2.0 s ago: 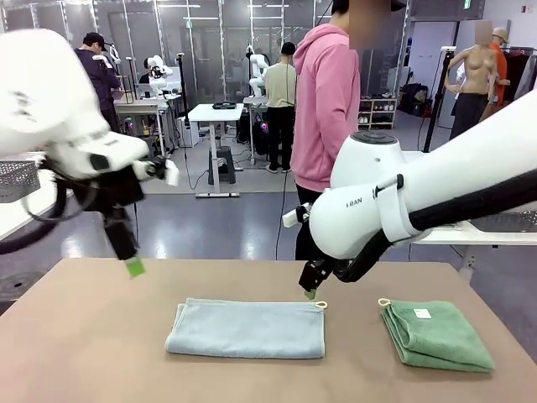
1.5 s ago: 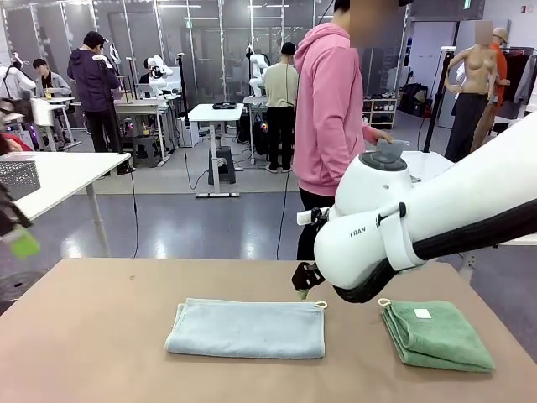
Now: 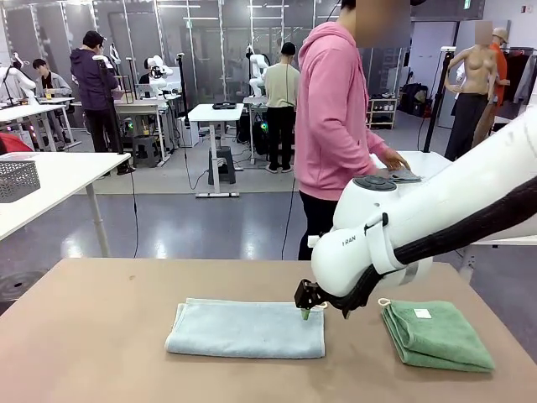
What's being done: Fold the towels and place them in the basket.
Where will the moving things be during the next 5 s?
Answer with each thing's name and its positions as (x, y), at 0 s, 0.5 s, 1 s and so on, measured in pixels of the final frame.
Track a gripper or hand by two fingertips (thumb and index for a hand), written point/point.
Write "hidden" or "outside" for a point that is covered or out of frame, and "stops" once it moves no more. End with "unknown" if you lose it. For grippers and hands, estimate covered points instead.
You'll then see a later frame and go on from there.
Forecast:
light blue towel: (248, 329) (248, 329) (248, 329) (248, 329) (258, 328) (268, 328) (305, 322) (287, 324) (280, 324) (278, 324) (275, 325)
grey towel: (401, 176) (389, 175) (384, 175) (378, 179) hidden hidden hidden (436, 204) stops
hand on the left: (394, 175)/(396, 180) (403, 181)/(410, 184) (397, 181)/(394, 187) (388, 184)/(383, 190) outside outside outside (454, 212)/(449, 219) (439, 215)/(430, 225) (373, 222)/(367, 228) (345, 228)/(338, 234)
robot's right gripper: (343, 317)/(306, 316) (339, 321)/(302, 317) (330, 325)/(300, 322) (321, 325)/(302, 323) (309, 324)/(306, 324) (312, 323)/(310, 323) (351, 285)/(348, 285) (306, 280)/(303, 281) (268, 301)/(266, 301) (265, 298)/(242, 296) (265, 296)/(237, 293)

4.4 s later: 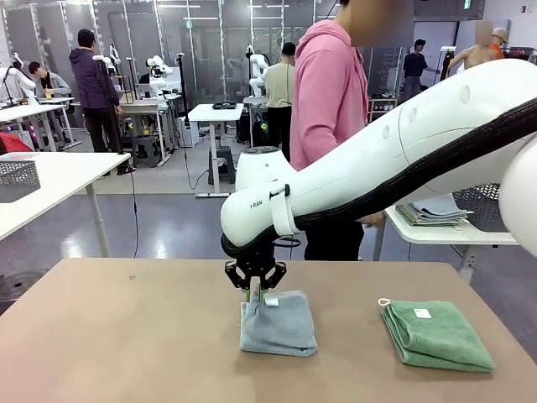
dark perforated basket: (502, 206) (502, 206) (502, 206) (502, 206) (492, 201) (457, 185) (430, 173) (421, 170) stops
stack of folded towels: (434, 211) (434, 211) (434, 211) (434, 211) (433, 211) (431, 211) hidden hidden hidden (439, 134) (425, 142)
grey towel: (436, 205) (436, 205) (436, 205) (436, 205) (436, 205) (432, 204) hidden hidden hidden (443, 121) (429, 130)
hand on the left: (382, 221)/(375, 227) (340, 228)/(333, 234) (365, 226)/(358, 231) (391, 230)/(387, 238) (436, 219)/(429, 227) (441, 220)/(435, 227) outside outside (433, 151)/(436, 157) (447, 130)/(444, 138) (438, 131)/(433, 140)
hand on the right: outside outside outside outside outside outside (384, 147)/(394, 145) (390, 149)/(400, 146) outside (397, 152)/(407, 150) (394, 152)/(403, 150)
robot's right gripper: (267, 299)/(241, 298) (268, 295)/(234, 292) (273, 295)/(236, 291) (271, 294)/(235, 290) (271, 295)/(235, 291) (276, 288)/(238, 283) (323, 286)/(287, 270) (324, 306)/(293, 286) (330, 319)/(301, 299) (321, 324)/(294, 306) (300, 321)/(291, 315)

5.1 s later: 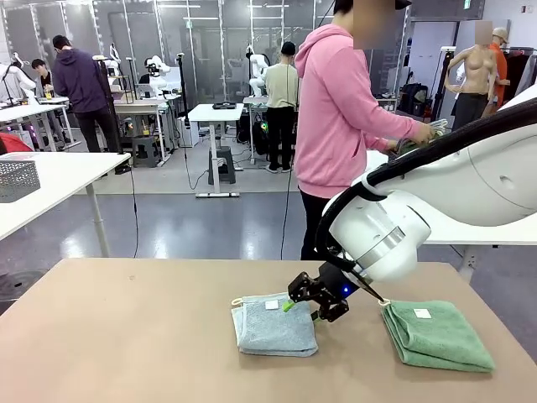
light blue towel: (275, 325) (265, 326) (259, 327) (261, 326) (286, 320) (333, 304) (374, 290) (419, 290) (441, 311) (449, 320) (454, 337)
stack of folded towels: (422, 144) hidden hidden hidden hidden hidden hidden (421, 174) stops
grey towel: (425, 133) hidden hidden hidden hidden hidden hidden (420, 164) stops
hand on the left: (435, 133)/(430, 142) (431, 150)/(428, 158) outside outside outside outside (353, 226)/(346, 233) (359, 222)/(352, 230) (342, 228)/(335, 235) (284, 243)/(279, 249) (246, 248)/(241, 253)
hand on the right: (394, 152)/(402, 149) outside outside outside (398, 150)/(408, 147) outside outside outside (352, 201)/(349, 210) (342, 218)/(341, 226) (327, 227)/(328, 235)
robot's right gripper: (298, 320)/(290, 315) (289, 322)/(287, 320) (283, 320)/(282, 319) (284, 320)/(282, 319) (301, 305)/(299, 304) (339, 275)/(337, 275) (378, 262)/(376, 262) (424, 265)/(421, 265) (455, 289)/(449, 289) (490, 295)/(457, 298) (493, 292)/(452, 295)

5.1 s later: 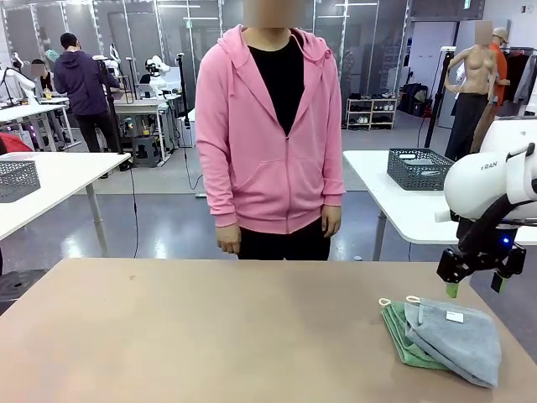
light blue towel: (456, 340) (456, 340) (456, 340) (456, 340) (456, 340) (456, 340) (456, 340) (452, 336) (442, 327) (428, 305) (416, 234)
green towel: (437, 336) (437, 336) (437, 336) (437, 336) (437, 336) (437, 336) (437, 336) (436, 336) (433, 335) (426, 322) (419, 254)
hand on the left: (238, 249)/(234, 254) (241, 241)/(237, 248) (260, 241)/(257, 248) (279, 239)/(275, 247) (271, 240)/(268, 249) (241, 241)/(238, 249) (246, 238)/(243, 247) (251, 237)/(248, 245) (257, 236)/(254, 245) (258, 235)/(255, 244) (248, 241)/(244, 248)
hand on the right: (324, 229)/(326, 237) (330, 237)/(331, 245) (347, 243)/(347, 251) (362, 249)/(362, 257) (365, 250)/(366, 259) (366, 243)/(367, 255) (438, 274)/(452, 289) (475, 299)/(498, 312) (459, 312)/(486, 320) (439, 299)/(463, 303) (420, 220)/(436, 225)
robot's right gripper: (492, 292)/(452, 295) (492, 291)/(451, 294) (492, 291)/(451, 294) (491, 288)/(451, 291) (534, 215)/(491, 221) outside outside outside stops

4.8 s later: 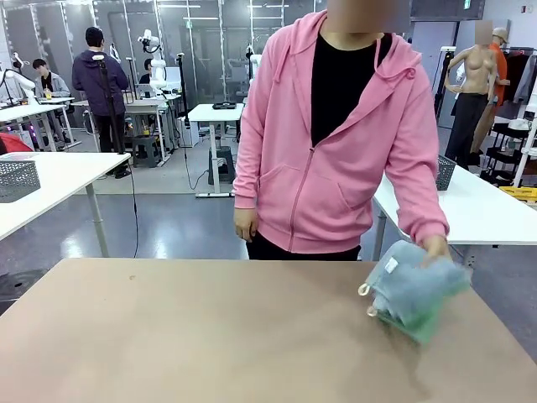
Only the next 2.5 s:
light blue towel: (415, 280) (417, 164) (404, 137) (422, 145) (420, 163) (420, 165)
green towel: (417, 302) (422, 181) (411, 149) (424, 155) (421, 170) (421, 170)
hand on the left: (253, 234)/(250, 243) (239, 250)/(236, 257) (297, 254)/(291, 259) (331, 231)/(324, 238) (340, 219)/(333, 226) (379, 211)/(372, 217)
hand on the right: (424, 265)/(441, 270) (414, 152)/(428, 158) (404, 124)/(407, 132) (415, 133)/(416, 141) (414, 157)/(421, 157) (383, 146)/(389, 139)

